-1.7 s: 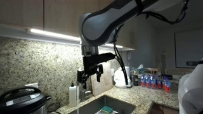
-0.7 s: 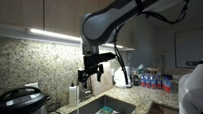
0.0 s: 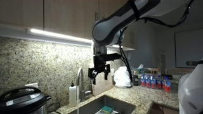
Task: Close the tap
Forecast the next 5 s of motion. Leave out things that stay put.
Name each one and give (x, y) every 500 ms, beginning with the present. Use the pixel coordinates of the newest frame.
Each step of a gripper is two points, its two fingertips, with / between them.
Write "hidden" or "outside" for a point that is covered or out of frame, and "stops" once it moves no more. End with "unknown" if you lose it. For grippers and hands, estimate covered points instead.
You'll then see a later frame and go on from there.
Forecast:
gripper: (106, 80)/(95, 84) (110, 79)/(101, 82) (116, 77)/(108, 80) (118, 80)/(110, 82) (116, 84)/(109, 86) (116, 84)/(109, 86) (109, 91)/(102, 94) (100, 90)/(93, 92) (99, 89)/(92, 91) (99, 89)/(92, 91) (99, 88)/(94, 90)

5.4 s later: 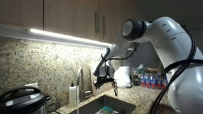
gripper: (99, 88)/(96, 89) (96, 89)/(96, 89) (96, 89)/(96, 89) (93, 86)/(93, 87) (91, 84)/(91, 84) (91, 84)/(91, 84) (91, 84)/(91, 84) (90, 84)/(89, 84) (90, 83)/(89, 83) (90, 82)/(90, 82) (93, 85)/(93, 85)

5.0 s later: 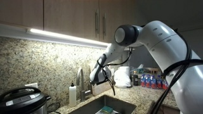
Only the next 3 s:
gripper: (93, 85)/(93, 85) (96, 89)/(96, 89) (99, 92)/(99, 92) (101, 91)/(100, 91) (111, 88)/(111, 88) (112, 86)/(111, 86) (113, 85)/(111, 87)

